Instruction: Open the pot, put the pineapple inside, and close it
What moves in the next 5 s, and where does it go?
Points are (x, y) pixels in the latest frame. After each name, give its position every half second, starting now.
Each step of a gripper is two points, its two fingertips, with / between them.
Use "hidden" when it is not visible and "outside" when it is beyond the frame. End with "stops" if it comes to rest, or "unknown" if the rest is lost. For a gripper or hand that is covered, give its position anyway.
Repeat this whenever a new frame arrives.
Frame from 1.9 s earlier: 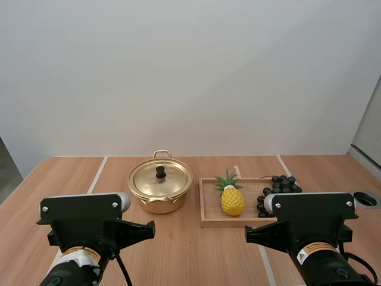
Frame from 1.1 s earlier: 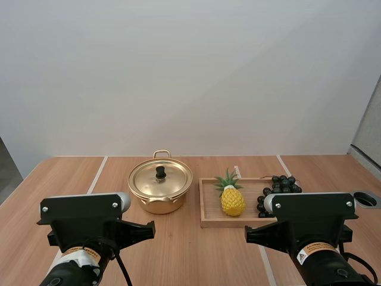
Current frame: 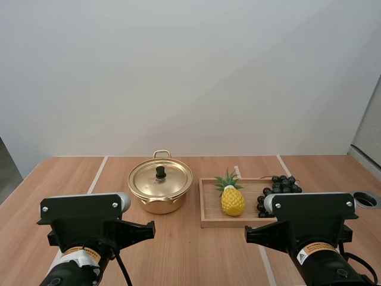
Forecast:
robot's left gripper: (118, 208)/(118, 208) (118, 208)/(118, 208) (118, 208)/(118, 208) (118, 208)/(118, 208) (99, 197)/(113, 199) (30, 114)/(89, 122) (57, 56)/(111, 71) (140, 106)/(167, 119) (152, 148)/(173, 156) (148, 163)/(167, 171) (150, 162)/(167, 172)
robot's right gripper: (283, 213)/(283, 213) (283, 213)/(283, 213) (283, 213)/(283, 213) (283, 213)/(283, 213) (280, 212)/(298, 210) (295, 146)/(344, 142) (296, 82)/(350, 79) (269, 108)/(311, 106) (267, 110)/(309, 108) stops

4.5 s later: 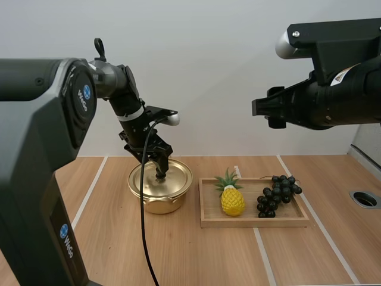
gold pot lid with black knob: (161, 178) (161, 178) (161, 178) (161, 173) (161, 167) hidden hidden hidden hidden hidden hidden
robot's left gripper: (148, 163)/(167, 171) (150, 162)/(167, 172) (152, 165)/(169, 175) (158, 173)/(164, 177) (159, 112)/(166, 116) outside outside stops
robot's right gripper: (267, 111)/(309, 109) (266, 111)/(308, 109) (266, 111)/(308, 109) (265, 111)/(308, 109) (259, 111)/(300, 110) (250, 128)/(286, 126) (239, 145)/(271, 143) (228, 164)/(255, 160) (226, 179)/(251, 176) (223, 190)/(247, 189) (211, 205)/(235, 202)

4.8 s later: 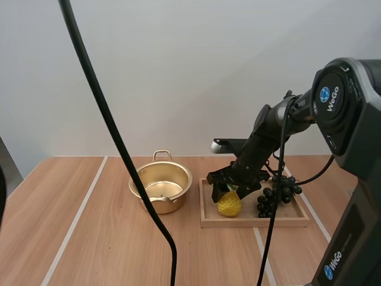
toy pineapple: (230, 196) (230, 196) (222, 156) (207, 82) (165, 108) (161, 148) (163, 166) (164, 173) (165, 179) (163, 184) (162, 187)
robot's right gripper: (214, 200)/(238, 198) (215, 210)/(236, 207) (217, 185)/(239, 181) (187, 95)/(210, 93) (143, 130)/(163, 123) (152, 169)/(168, 161) (155, 183)/(170, 175) (157, 192)/(172, 184) (158, 194)/(174, 187) (156, 194)/(174, 186) (154, 159)/(172, 149)

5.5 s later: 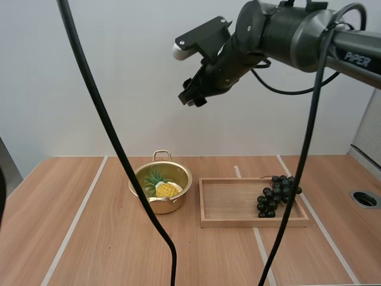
gold pot lid with black knob: hidden hidden hidden hidden (154, 117) (158, 145) (159, 172) (160, 175) stops
robot's left gripper: outside outside outside (145, 27)/(156, 29) (149, 110)/(159, 113) (158, 143)/(166, 146) (156, 171)/(163, 174) (156, 169)/(164, 172) (156, 173)/(164, 176) (154, 155)/(175, 162) outside/(161, 8)
robot's right gripper: (188, 100)/(212, 85) (256, 36)/(294, 17) (286, 7)/outside (290, 12)/outside (294, 12)/outside (295, 13)/outside (299, 14)/outside (300, 16)/outside (300, 16)/outside (301, 18)/outside (311, 17)/outside

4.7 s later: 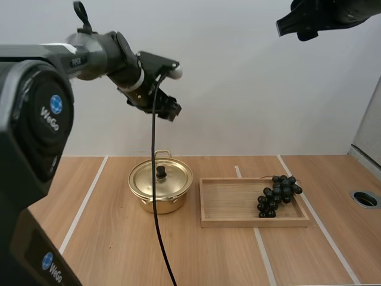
robot's left gripper: (154, 139)/(175, 147) outside outside (30, 42)/(97, 46) (71, 113)/(123, 119) (84, 152)/(128, 154) (109, 193)/(146, 197) (88, 205)/(126, 202) (87, 197)/(126, 196) (100, 203)/(112, 202) (106, 203)/(106, 203)
robot's right gripper: (301, 18)/outside (311, 15)/outside outside (307, 55)/(362, 50) (279, 137)/(325, 130) (273, 184)/(313, 181) (271, 196)/(310, 196) (273, 196)/(311, 195) (270, 196)/(308, 198) (285, 200)/(289, 200) (294, 204)/(294, 204)

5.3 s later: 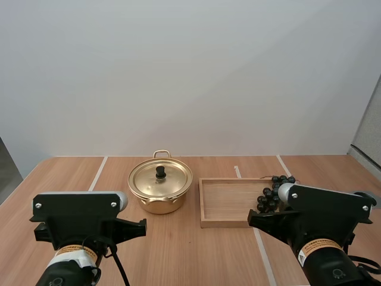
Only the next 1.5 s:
robot's right gripper: (287, 203)/(287, 203) (278, 205)/(278, 205) (272, 207)/(272, 207) (268, 212)/(268, 212)

